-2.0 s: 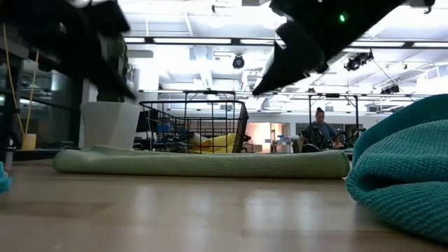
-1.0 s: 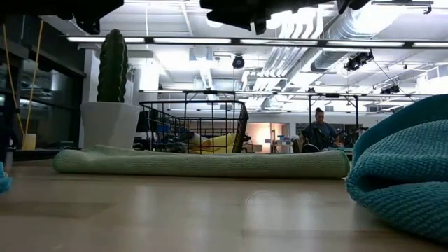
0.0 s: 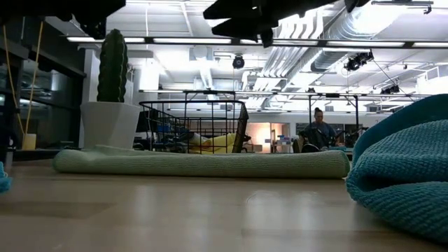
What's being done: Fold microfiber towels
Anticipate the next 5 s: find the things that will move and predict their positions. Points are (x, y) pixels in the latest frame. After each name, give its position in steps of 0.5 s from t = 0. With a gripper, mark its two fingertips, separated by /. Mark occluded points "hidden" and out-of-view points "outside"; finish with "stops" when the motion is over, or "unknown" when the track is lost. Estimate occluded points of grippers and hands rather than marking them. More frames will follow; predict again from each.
light green microfiber towel: (201, 163) (201, 163) (201, 163) (201, 163) (201, 163) (201, 163) (201, 163) (201, 163) (190, 163) (221, 162) (273, 159)
robot's left gripper: outside outside outside (124, 38)/(120, 24) (67, 125)/(73, 121) (54, 141)/(55, 141) (58, 145)/(58, 145) (60, 144)/(60, 144) (60, 144)/(60, 144) (59, 144)/(59, 144) (78, 134)/(78, 134)
robot's right gripper: (205, 16)/(212, 31) (216, 6)/(225, 23) (252, 51)/(264, 64) (284, 85)/(298, 93) (284, 85)/(298, 93) (302, 98)/(317, 106) (333, 143)/(349, 147) (321, 169)/(342, 172) (304, 169)/(320, 173) (326, 169)/(326, 169) (392, 137)/(392, 137)

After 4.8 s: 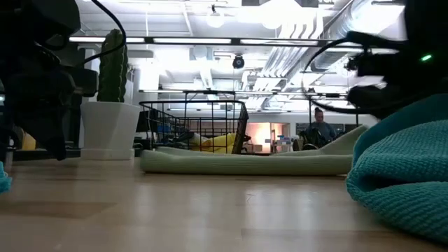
light green microfiber towel: (270, 160) (277, 157) (246, 150) (227, 145) (225, 145) (224, 144) (224, 144) (227, 142) (219, 142) (203, 143) (196, 148)
robot's left gripper: (60, 144)/(60, 144) (103, 112)/(103, 112) (117, 147)/(117, 147) (123, 154)/(123, 154) (91, 107)/(91, 107) (119, 115)/(119, 115) (118, 151)/(118, 151) (126, 158)/(126, 158) (126, 158)/(126, 158) (130, 157)/(130, 157) (131, 156)/(131, 156)
robot's right gripper: (380, 149)/(380, 148) (375, 126)/(375, 126) (310, 99)/(310, 99) (282, 83)/(282, 83) (284, 86)/(284, 86) (285, 86)/(285, 86) (284, 86)/(284, 86) (283, 74)/(283, 74) (242, 52)/(242, 52) (198, 76)/(198, 76) (184, 98)/(184, 98)

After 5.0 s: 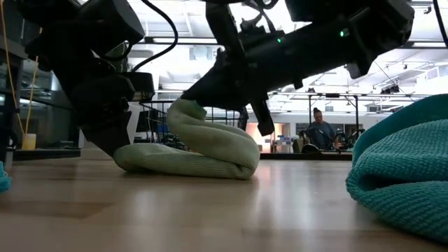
light green microfiber towel: (196, 148) (196, 148) (195, 151) (195, 154) (194, 157) (191, 158) (188, 158) (186, 159) (184, 156) (175, 157) (174, 156)
robot's left gripper: (131, 156)/(131, 156) (131, 156)/(131, 156) (121, 149)/(121, 149) (147, 59)/(147, 59) (177, 107)/(177, 107) (156, 145)/(156, 145) (152, 145)/(152, 145) (151, 145)/(151, 145) (152, 145)/(152, 145) (151, 145)/(151, 145) (127, 94)/(127, 94)
robot's right gripper: (184, 98)/(184, 98) (179, 91)/(183, 96) (171, 50)/(185, 72) (202, 119)/(215, 124) (213, 152)/(221, 151) (220, 156)/(227, 153) (280, 140)/(289, 142) (251, 138)/(274, 151) (227, 149)/(255, 170) (216, 147)/(240, 165) (232, 148)/(233, 150)

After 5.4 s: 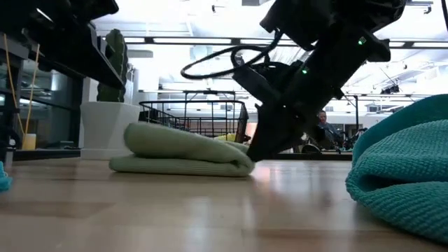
light green microfiber towel: (180, 153) (252, 154) (251, 156) (251, 156) (250, 155) (230, 129) (198, 69) (188, 57) (192, 93) (180, 103) (192, 113)
robot's left gripper: (122, 70)/(122, 70) (124, 68)/(124, 68) (124, 68)/(124, 68) (122, 68)/(122, 68) (121, 68)/(121, 68) (136, 42)/(136, 42) outside outside outside outside outside
robot's right gripper: (249, 160)/(249, 160) (305, 141)/(305, 141) (302, 146)/(315, 148) (292, 150)/(315, 157) (287, 168)/(309, 173) (286, 155)/(287, 155) (223, 22)/(224, 22) (204, 15)/(204, 15) (195, 68)/(195, 68) (193, 72)/(193, 72) (232, 97)/(232, 97)

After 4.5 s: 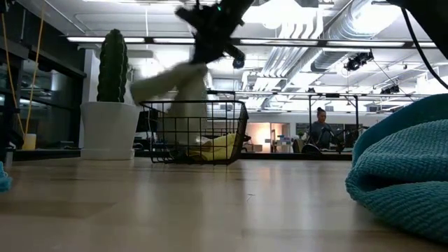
light green microfiber towel: (180, 103) (192, 113) (205, 124) (179, 98) (143, 63) (140, 91) (167, 99) (196, 106) (220, 124) (229, 137) (233, 142)
black wire basket: (195, 131) (195, 131) (195, 131) (195, 131) (195, 131) (195, 131) (210, 131) (224, 131) (230, 132) stops
robot's right gripper: (193, 72)/(193, 72) (232, 97)/(232, 97) (220, 94)/(220, 94) (183, 59)/(183, 59) (163, 36)/(163, 36) (164, 69)/(164, 69) (198, 86)/(198, 86) (228, 103)/(228, 103) (248, 116)/(248, 116) (248, 119)/(248, 119) (248, 120)/(256, 117)

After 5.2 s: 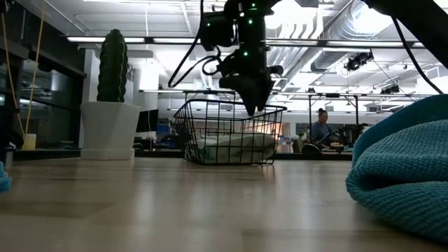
light blue microfiber towel: (2, 180) (2, 180) (2, 180) (2, 180) (2, 180) (2, 180) (1, 180) (5, 178) (68, 128) (105, 130) (132, 149)
robot's left gripper: outside outside outside outside outside (37, 54)/outside (31, 148)/outside outside outside outside (95, 30)/(95, 30)
robot's right gripper: (252, 116)/(260, 111) (254, 69)/(260, 65) (305, 60)/(311, 56) (297, 31)/(296, 48) outside/(276, 4) outside/(273, 9) outside/(271, 14) outside/(271, 14) outside/(272, 15) (273, 5)/(272, 20) (273, 5)/(272, 21)

